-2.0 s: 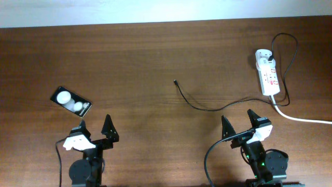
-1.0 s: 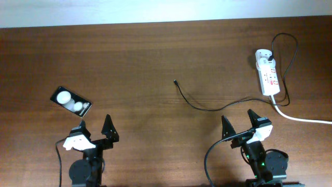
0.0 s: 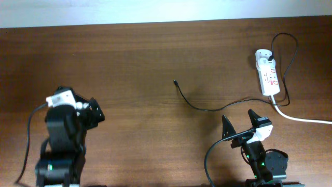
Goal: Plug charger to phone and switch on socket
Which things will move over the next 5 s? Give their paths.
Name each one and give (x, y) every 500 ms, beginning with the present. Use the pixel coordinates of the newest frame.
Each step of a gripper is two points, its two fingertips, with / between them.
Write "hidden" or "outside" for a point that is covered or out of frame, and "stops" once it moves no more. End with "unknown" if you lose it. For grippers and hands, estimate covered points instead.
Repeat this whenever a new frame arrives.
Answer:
black smartphone: (71, 102) (71, 102) hidden (71, 102) (71, 102) (71, 102) (72, 101) (72, 101) (73, 100) (117, 89) (151, 97)
robot's left gripper: (64, 113)/(93, 102) (85, 111)/(110, 102) (65, 109)/(81, 89) (65, 113)/(77, 93) (65, 113)/(77, 94) (68, 113)/(79, 97) (68, 115)/(80, 98) (70, 112)/(80, 97) (70, 111)/(80, 97) (109, 92)/(122, 82) (144, 97)/(159, 91)

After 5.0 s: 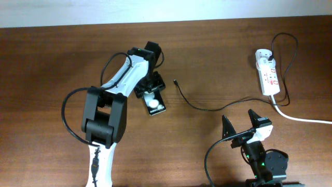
black smartphone: (151, 97) (152, 97) (148, 94) (148, 94) (148, 94) (147, 94) (147, 92) (147, 89) (146, 88) (148, 86) (152, 84)
robot's left gripper: (144, 97)/(159, 91) (143, 94)/(158, 88) (139, 94)/(159, 88) (140, 97)/(161, 90) (139, 98)/(157, 90) (140, 98)/(155, 92) (138, 98)/(153, 93) (150, 96)/(164, 87) (144, 97)/(155, 84) (145, 94)/(156, 81) (147, 90)/(159, 79)
robot's right gripper: (224, 116)/(248, 110) (224, 116)/(248, 110) (224, 116)/(248, 110) (224, 116)/(248, 110) (224, 116)/(248, 110) (224, 116)/(248, 110) (224, 116)/(248, 110) (224, 116)/(248, 110) (224, 116)/(248, 110) (214, 123)/(228, 117) (208, 130)/(216, 121)

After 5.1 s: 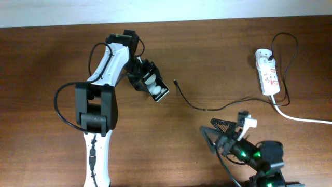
black smartphone: (153, 84) (153, 84) (156, 84) (187, 73) (192, 70) (157, 74) (149, 71) (148, 68) (146, 66) (134, 60) (129, 59)
robot's left gripper: (149, 90)/(161, 79) (151, 91)/(162, 79) (155, 88)/(165, 75) (137, 70)/(154, 58) (137, 89)/(157, 87) (153, 86)/(159, 75) (153, 72)/(153, 63) (151, 68)/(151, 67) (155, 60)/(155, 59) (141, 60)/(141, 60) (131, 60)/(131, 59)
robot's right gripper: (202, 128)/(212, 120) (157, 92)/(175, 90) (165, 86)/(169, 87) (195, 74)/(195, 74) (205, 74)/(206, 74) (169, 76)/(169, 76) (163, 75)/(163, 75) (163, 69)/(169, 75) (195, 90)/(215, 88) (179, 93)/(195, 87) (177, 93)/(186, 89)

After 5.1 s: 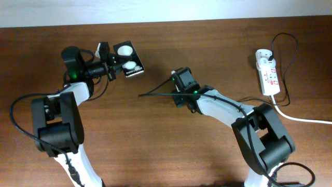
black smartphone: (129, 59) (135, 60) (167, 64) (181, 62) (181, 61) (181, 61) (182, 62) (181, 63) (181, 64) stops
black charger cable plug: hidden hidden (198, 94) (190, 93) (191, 85) (191, 82) (191, 84) (191, 86) stops
robot's left gripper: (131, 60)/(131, 59) (131, 60)/(131, 59) (174, 67)/(174, 67) (184, 62)/(184, 62) (183, 62)/(184, 62) (183, 62)/(183, 61) (186, 63)/(186, 63) (180, 64)/(180, 64) (184, 65)/(184, 65) stops
robot's right gripper: (177, 94)/(185, 91) (181, 92)/(181, 92) (204, 110)/(204, 110) (194, 104)/(194, 104) (195, 95)/(195, 95) (194, 93)/(194, 93) (194, 94)/(194, 94) (194, 96)/(194, 96) stops

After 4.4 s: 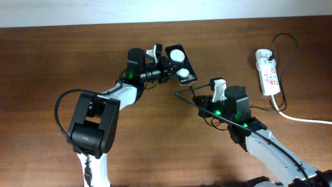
black smartphone: (181, 64) (182, 66) (183, 67) (184, 68) (190, 74) (182, 76) (168, 80) stops
black charger cable plug: (190, 87) (191, 88) (192, 88) (193, 89) (195, 97) (190, 97) (180, 97) stops
robot's left gripper: (184, 65)/(184, 65) (185, 66)/(185, 66) (185, 66)/(185, 66) (187, 70)/(187, 69) (192, 74)/(192, 74) (187, 79)/(188, 78) (165, 82)/(173, 75) (159, 86)/(176, 76) (160, 85)/(176, 76) (159, 86)/(176, 77) (150, 82)/(170, 76)
robot's right gripper: (195, 98)/(195, 98) (195, 98)/(195, 98) (196, 96)/(196, 96) (197, 98)/(197, 98) (194, 97)/(200, 97) (251, 92)/(253, 93) (283, 75)/(283, 75) (283, 73)/(283, 73) (274, 69)/(274, 69) (271, 70)/(271, 70) (282, 75)/(282, 75)

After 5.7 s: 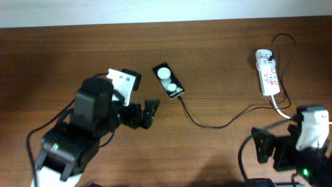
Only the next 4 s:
robot's left gripper: (129, 92)/(157, 102) (123, 103)/(151, 113) (88, 118)/(118, 122) (85, 114)/(111, 113) (90, 120)/(114, 117) stops
robot's right gripper: (253, 129)/(287, 126) (255, 135)/(290, 132) (255, 135)/(290, 132) (255, 135)/(290, 132) (255, 135)/(290, 132) (245, 113)/(277, 108) (222, 117)/(245, 108) (221, 118)/(243, 111) (221, 118)/(243, 111)

